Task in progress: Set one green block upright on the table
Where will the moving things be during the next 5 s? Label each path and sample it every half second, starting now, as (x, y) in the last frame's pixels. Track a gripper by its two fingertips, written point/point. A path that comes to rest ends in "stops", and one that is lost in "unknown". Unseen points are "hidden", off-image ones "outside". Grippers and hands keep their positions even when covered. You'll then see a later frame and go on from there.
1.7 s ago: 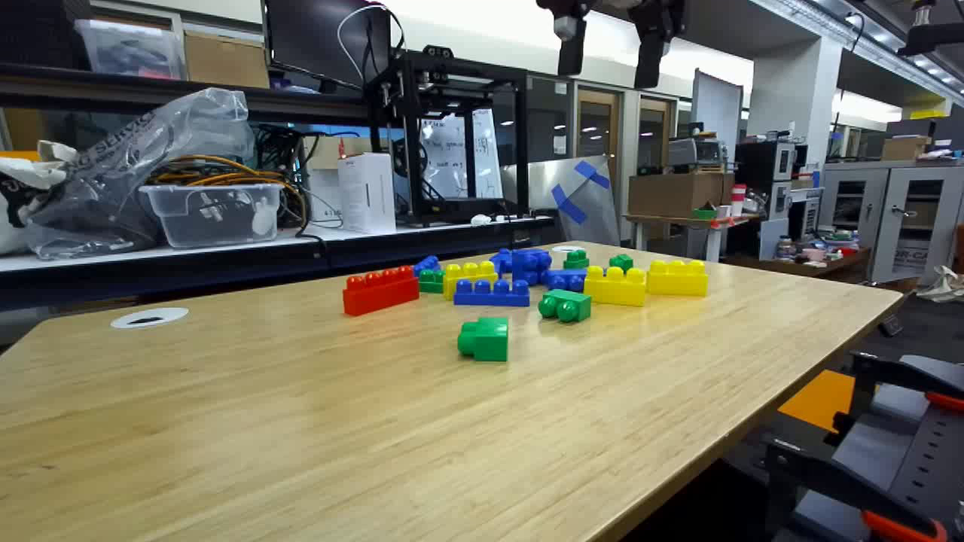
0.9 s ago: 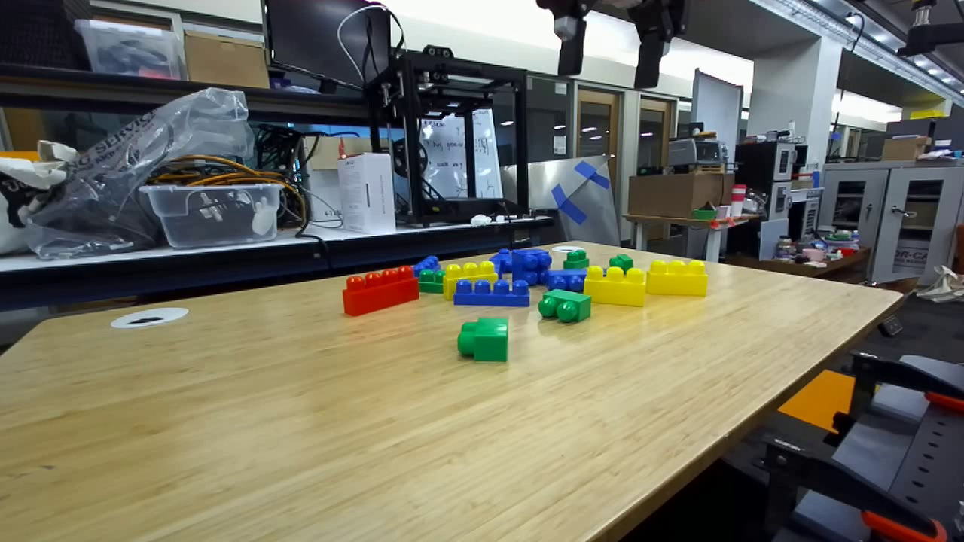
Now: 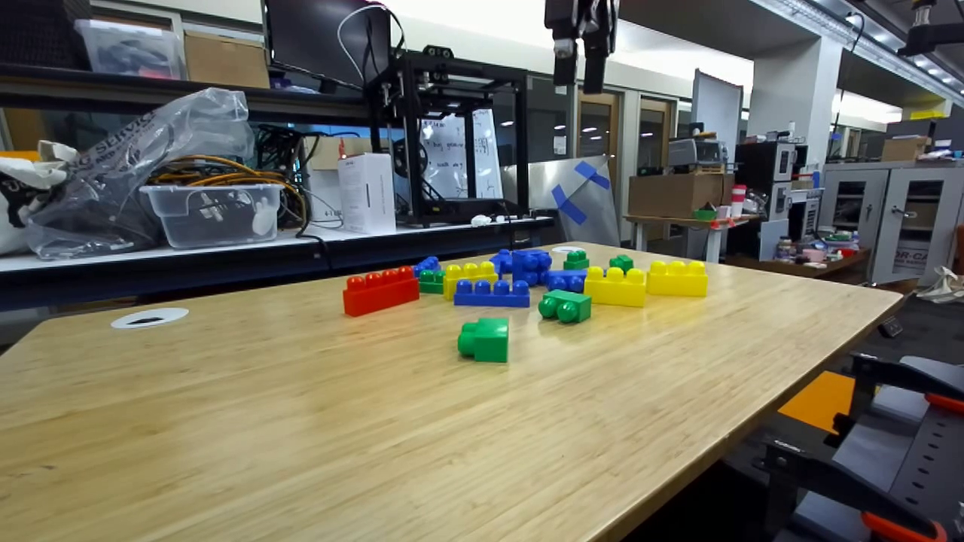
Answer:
gripper: (588, 91)/(565, 84) (562, 117)/(560, 114) (560, 157)/(573, 167) (552, 182)/(568, 195) (552, 182)/(568, 195) (549, 201)/(568, 214) (537, 231)/(569, 242) (533, 257)/(576, 262) (538, 270)/(585, 272) (538, 278)/(590, 279) (537, 284)/(590, 286)

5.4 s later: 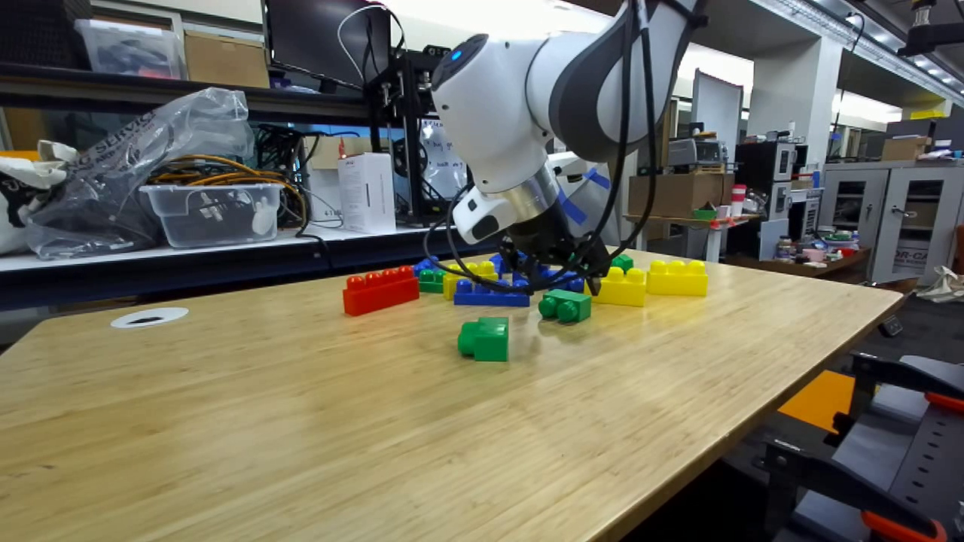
green two-stud block: (565, 306) (565, 306) (565, 306) (565, 306) (565, 306) (565, 306) (566, 306) (558, 292) (546, 260) (537, 250) (529, 254)
gripper: (538, 286)/(591, 289) (538, 284)/(590, 290) (541, 283)/(593, 290) (537, 285)/(589, 292) (541, 292)/(593, 300) (539, 295)/(591, 303) (547, 301)/(585, 307) (539, 291)/(575, 299) (529, 252)/(564, 264) (527, 230)/(557, 247) (536, 246)/(562, 263)

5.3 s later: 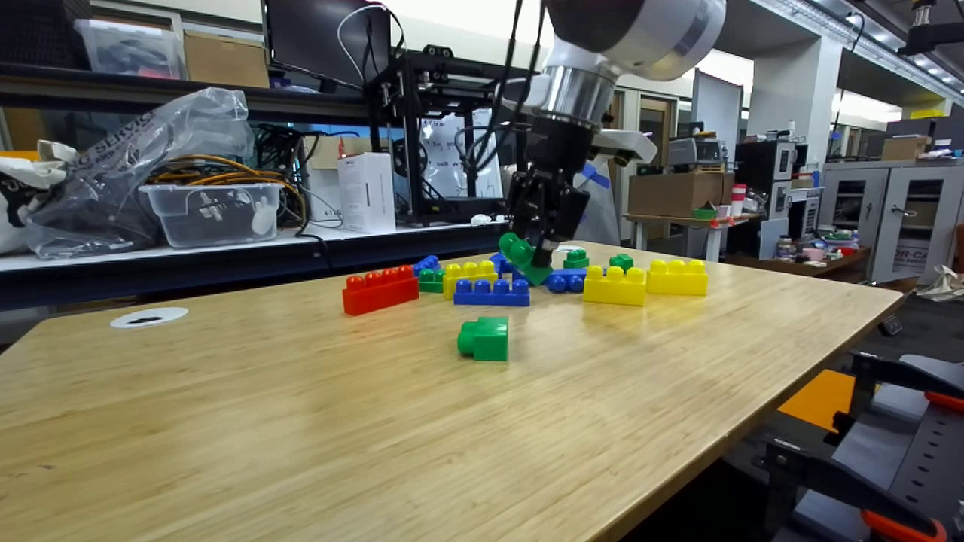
green two-stud block: (524, 257) (526, 237) (553, 245) (552, 258) (547, 275) (539, 296) (532, 307) stops
gripper: (515, 249)/(539, 265) (519, 230)/(544, 242) (543, 238)/(572, 248) (541, 250)/(572, 259) (534, 271)/(566, 280) (526, 292)/(560, 302) (519, 302)/(554, 311) stops

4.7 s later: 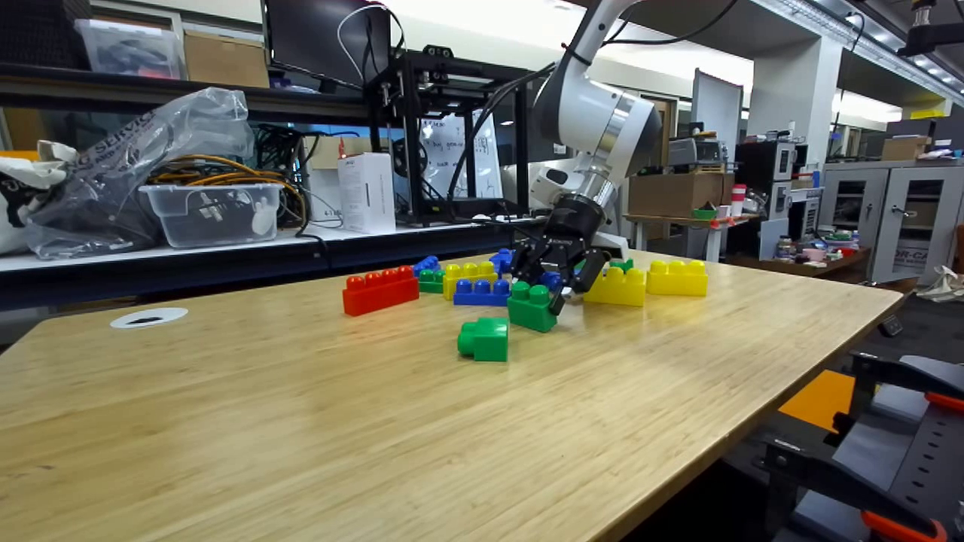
gripper: (518, 305)/(555, 313) (516, 305)/(553, 314) (516, 305)/(553, 314) (516, 305)/(553, 314) (515, 304)/(561, 314) (513, 302)/(564, 313) (510, 288)/(562, 299) (512, 272)/(564, 285) (519, 258)/(563, 274) (550, 260)/(585, 279) (577, 240)/(600, 259)

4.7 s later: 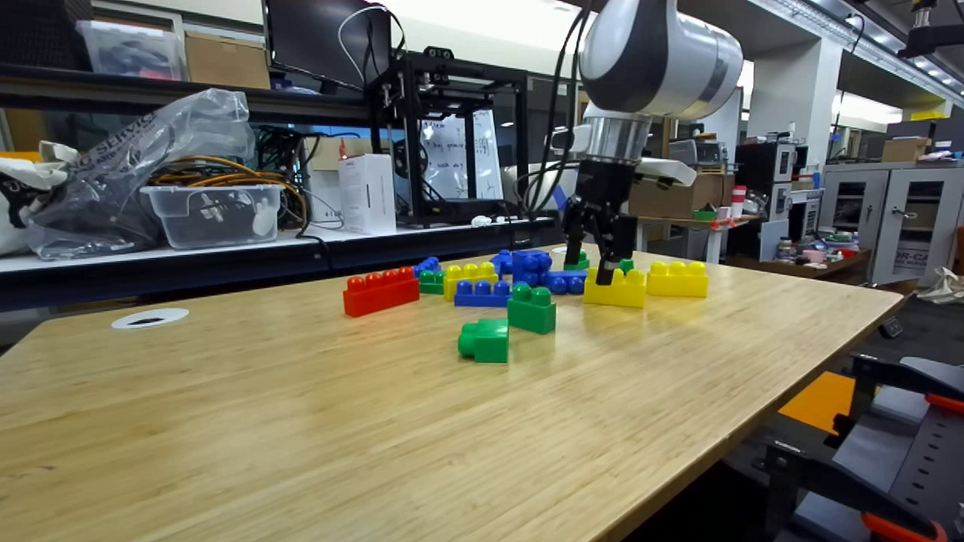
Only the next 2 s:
gripper: (570, 262)/(601, 281) (570, 222)/(589, 241) (561, 176)/(578, 189) (567, 169)/(583, 180) (566, 169)/(583, 180)

